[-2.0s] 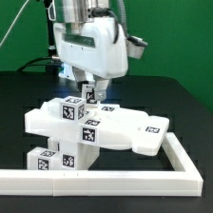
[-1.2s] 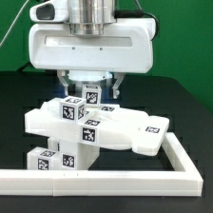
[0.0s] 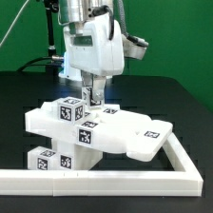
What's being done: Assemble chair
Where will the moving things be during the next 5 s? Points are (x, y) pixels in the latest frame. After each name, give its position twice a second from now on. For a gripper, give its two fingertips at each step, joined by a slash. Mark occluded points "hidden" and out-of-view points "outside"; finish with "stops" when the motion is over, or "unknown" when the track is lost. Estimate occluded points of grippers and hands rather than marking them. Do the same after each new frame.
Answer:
white cube chair nut: (93, 97) (94, 97) (94, 98) (91, 97) (92, 97) (94, 99) (94, 99) (94, 99) (94, 99) (95, 100) (96, 101)
white cube chair nut: (71, 110) (71, 110) (71, 110) (71, 110) (69, 109) (67, 109) (67, 109) (67, 109) (67, 109) (65, 109) (63, 109)
white chair backrest: (99, 128) (99, 128) (99, 128) (99, 128) (98, 128) (97, 129) (97, 129) (97, 129) (97, 129) (95, 131) (94, 132)
gripper: (91, 96)/(96, 99) (82, 94)/(109, 98) (73, 98)/(110, 99) (84, 98)/(99, 99) (87, 97)/(99, 100) (92, 97)/(96, 101) (83, 95)/(107, 100) (75, 98)/(111, 101) (86, 98)/(100, 101) (90, 99)/(96, 103) (92, 99)/(97, 104)

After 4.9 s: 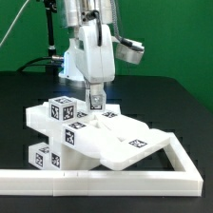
white cube chair nut: (96, 101) (96, 101) (96, 101) (98, 101) (101, 101) (104, 102) stops
white cube chair nut: (63, 109) (63, 109) (63, 109) (64, 109) (64, 107) (63, 105) stops
white chair seat: (67, 151) (67, 151) (67, 151) (69, 150) (75, 149) (79, 148) (80, 148) stops
gripper: (93, 100)/(96, 103) (81, 99)/(109, 103) (76, 101)/(116, 103) (86, 102)/(108, 103) (92, 102)/(105, 104) (96, 102)/(103, 105) (90, 99)/(119, 105) (86, 103)/(125, 105) (88, 103)/(119, 103) (96, 102)/(112, 104) (98, 101)/(111, 105)

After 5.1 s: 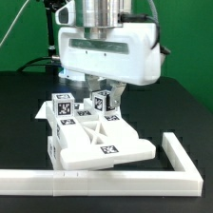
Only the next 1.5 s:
white cube chair nut: (105, 102) (108, 102) (110, 102) (110, 102)
white cube chair nut: (63, 105) (65, 102) (67, 101) (67, 101)
white chair backrest: (94, 133) (88, 132) (86, 131) (85, 131)
white chair seat: (81, 147) (85, 145) (87, 144) (87, 144)
gripper: (99, 101)/(110, 105) (106, 102)/(109, 106) (111, 100)/(110, 108) (114, 87)/(115, 95)

